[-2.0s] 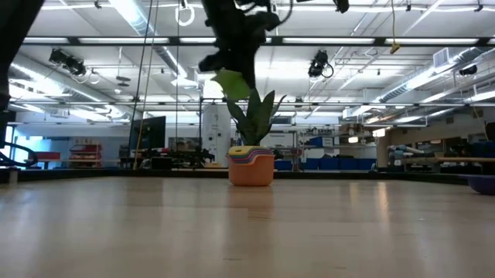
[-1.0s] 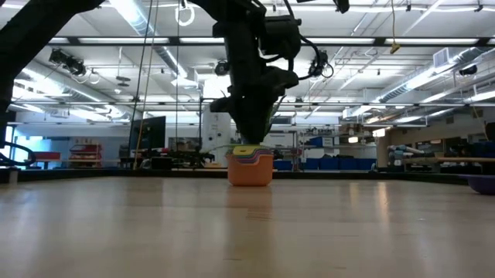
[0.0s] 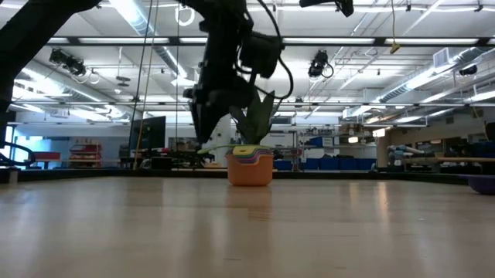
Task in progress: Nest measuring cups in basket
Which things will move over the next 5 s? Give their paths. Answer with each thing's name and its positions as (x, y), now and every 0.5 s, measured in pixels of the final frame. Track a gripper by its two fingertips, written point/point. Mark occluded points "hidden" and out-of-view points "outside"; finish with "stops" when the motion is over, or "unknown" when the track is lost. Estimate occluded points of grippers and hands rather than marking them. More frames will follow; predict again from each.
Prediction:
green measuring cup: (243, 153) (245, 153) (249, 153) stops
small purple measuring cup: (483, 185) (483, 185) (483, 185) (483, 185) (483, 185) (483, 185) (483, 185) (483, 185) (459, 165) (399, 116) (369, 97)
robot's left gripper: (199, 139)/(202, 141) (210, 151)/(212, 151) (218, 147)/(220, 146) (199, 68)/(201, 66) (184, 30)/(186, 27) (178, 28)/(180, 26) (180, 28)/(182, 25) (186, 25)/(188, 22) (186, 25)/(188, 23) (180, 91)/(182, 90) (202, 158)/(203, 157)
robot's right gripper: (299, 4)/(299, 4) (299, 3)/(299, 3) (301, 4)/(301, 5) (381, 38)/(382, 38) (416, 41)/(416, 43) (463, 91)/(463, 99) (487, 150)/(486, 154) (492, 186)/(492, 187) (467, 181)/(467, 181) (382, 114)/(382, 114) (361, 98)/(361, 98)

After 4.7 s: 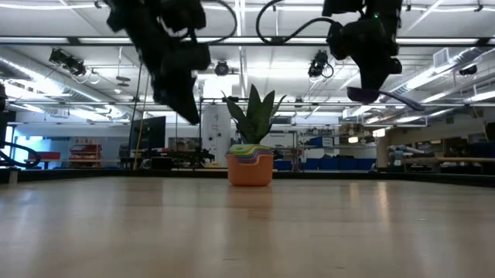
green measuring cup: (249, 153) (255, 153) (263, 153) (272, 153) (281, 153) (287, 153) stops
small purple measuring cup: (375, 97) (364, 97) (346, 94) (317, 86) (288, 78) (271, 80) (273, 96) (277, 110) (280, 123) (284, 137) (285, 143)
measuring cup stack with orange outer cup: (251, 166) (257, 167) (265, 167) (274, 167) (283, 167) (288, 167) stops
robot's left gripper: (196, 123)/(198, 122) (211, 171)/(212, 171) (257, 166)/(258, 167) (253, 152)/(254, 152) (217, 85)/(218, 83) (200, 80)/(201, 79) stops
robot's right gripper: (368, 101)/(368, 101) (354, 99)/(354, 100) (349, 99)/(349, 99) (340, 91)/(340, 92) (310, 80)/(311, 80) (278, 92)/(279, 93) (290, 105)/(291, 106) (295, 111)/(296, 111) (295, 139)/(296, 139) (300, 143)/(302, 143) (298, 142)/(306, 143)

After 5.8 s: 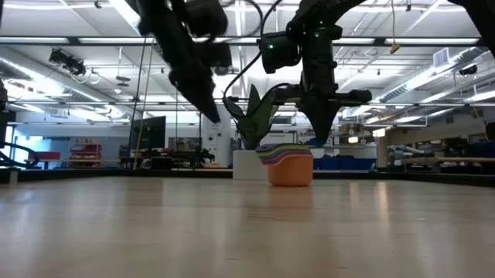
robot's left gripper: (217, 122)/(217, 121) (250, 154)/(249, 154) (271, 156)/(270, 155) (247, 164)/(246, 164) (239, 137)/(238, 137) (231, 131)/(231, 130) stops
robot's right gripper: (323, 144)/(323, 144) (326, 133)/(326, 133) (321, 128)/(321, 128) (321, 120)/(321, 120) (328, 60)/(328, 60) (357, 20)/(357, 20) outside (387, 17)/(387, 17) (384, 13)/(383, 14) outside (367, 42)/(366, 43)

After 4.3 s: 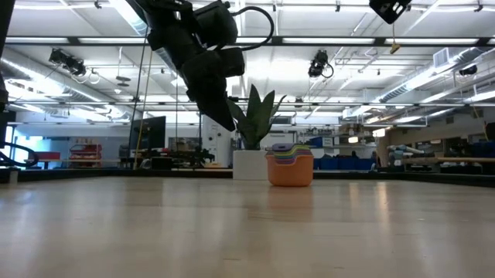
robot's right gripper: (375, 1)/(374, 2) (374, 14)/(373, 15) (361, 65)/(360, 66) (363, 70)/(363, 71) (336, 42)/(336, 43) (323, 36)/(323, 37) (342, 61)/(342, 62) (360, 58)/(360, 58) (370, 81)/(370, 81) stops

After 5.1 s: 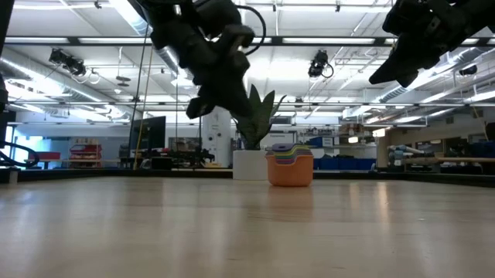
small purple measuring cup: (289, 149) (289, 149) (289, 149) (290, 149) (296, 149) (298, 149) stops
robot's left gripper: (246, 116)/(249, 112) (254, 113)/(258, 108) (251, 123)/(255, 118) (264, 152)/(268, 148) (284, 157)/(288, 152) (293, 146)/(297, 142) (283, 89)/(285, 85) (230, 57)/(231, 57) (174, 47)/(173, 46) (154, 52)/(154, 52) (149, 55)/(148, 54)
robot's right gripper: (371, 82)/(371, 82) (371, 81)/(371, 82) (371, 81)/(370, 82) (366, 76)/(366, 76) (362, 68)/(361, 69) (361, 67)/(361, 68) (361, 66)/(360, 67) (358, 62)/(358, 63) (356, 59)/(356, 60) (354, 55)/(354, 55) (354, 55)/(354, 55)

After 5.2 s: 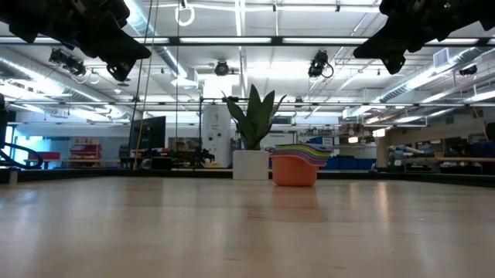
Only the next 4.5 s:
robot's right gripper: (354, 55)/(354, 55) (354, 54)/(354, 55) (349, 43)/(349, 44) (325, 74)/(325, 76) (308, 80)/(310, 94) (302, 68)/(305, 86) (296, 59)/(300, 77) (293, 55)/(299, 72) (278, 76)/(291, 90) (297, 101)/(314, 111)

